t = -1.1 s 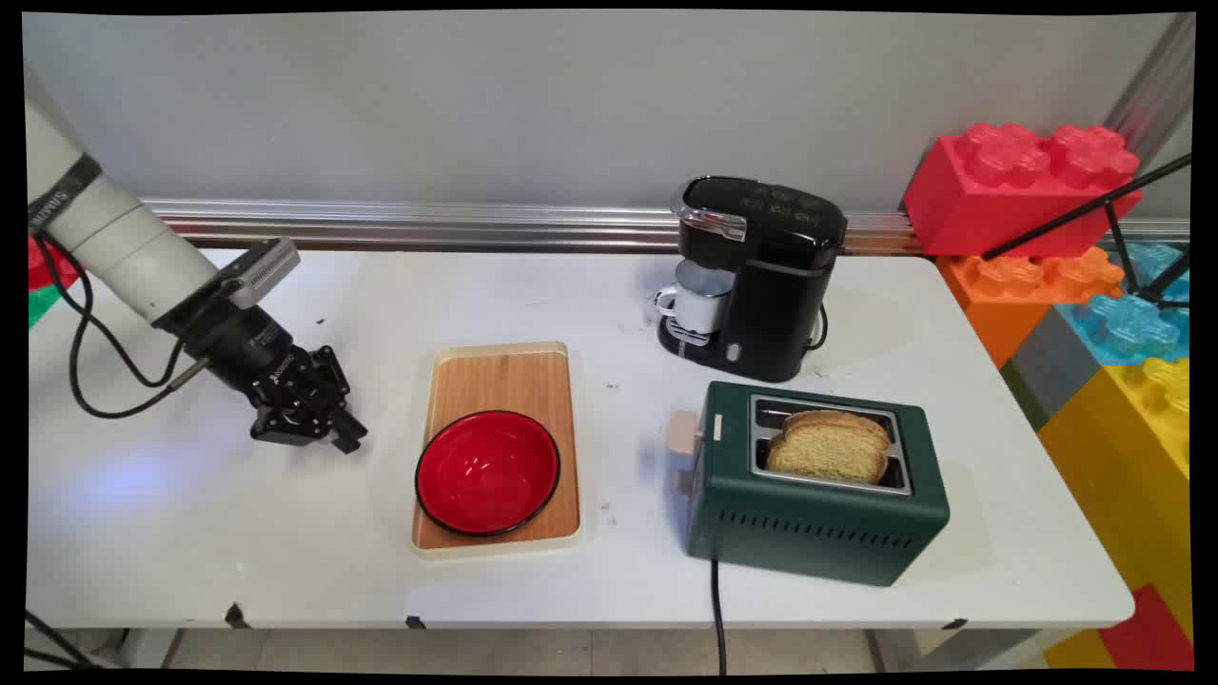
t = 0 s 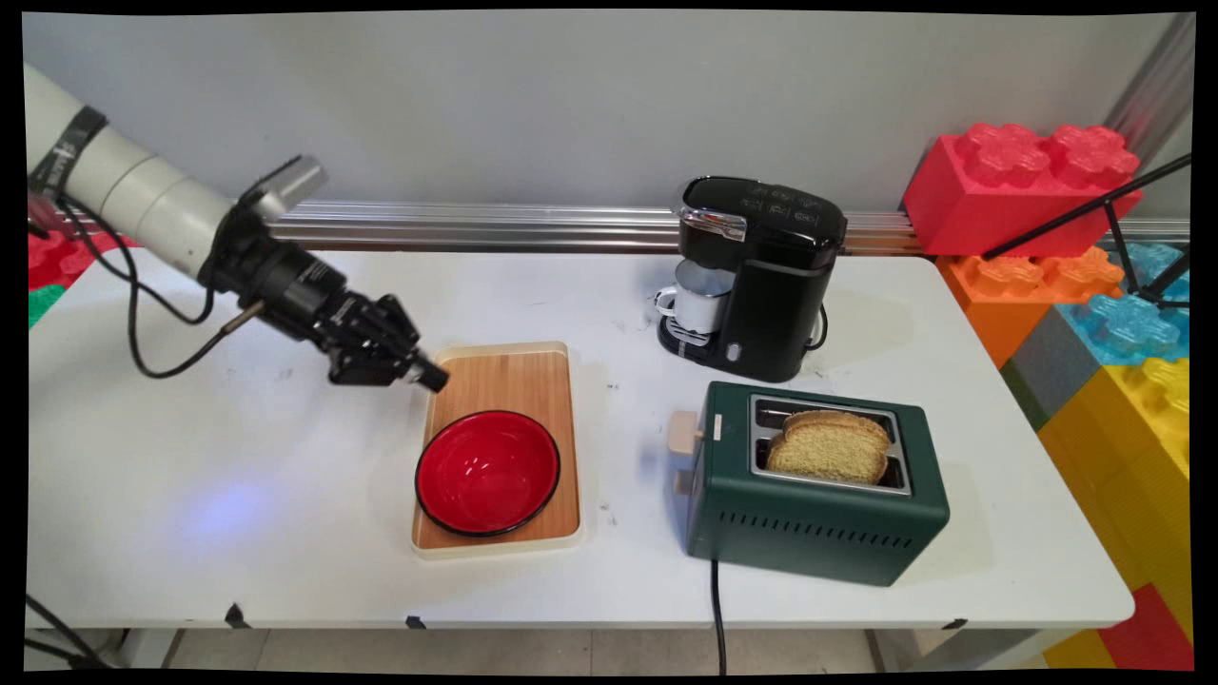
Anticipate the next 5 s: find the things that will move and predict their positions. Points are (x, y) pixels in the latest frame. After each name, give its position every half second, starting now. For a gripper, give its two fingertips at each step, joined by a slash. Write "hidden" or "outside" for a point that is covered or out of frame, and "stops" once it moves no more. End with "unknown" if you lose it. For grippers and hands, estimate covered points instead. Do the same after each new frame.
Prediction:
beige toaster lever: (681, 434) (681, 434) (681, 434) (681, 434) (681, 434) (681, 434) (680, 436) (679, 438) (679, 444) (677, 451) (676, 459)
black robot gripper: (440, 388)/(445, 377) (510, 367)/(516, 354) (584, 380)/(590, 366) (643, 397)/(651, 383) (661, 410)/(669, 398) (676, 422)/(684, 410) (678, 428)/(685, 417) (680, 434)/(687, 423) (683, 439)/(691, 427) (681, 448)/(688, 436) (675, 455)/(683, 444)

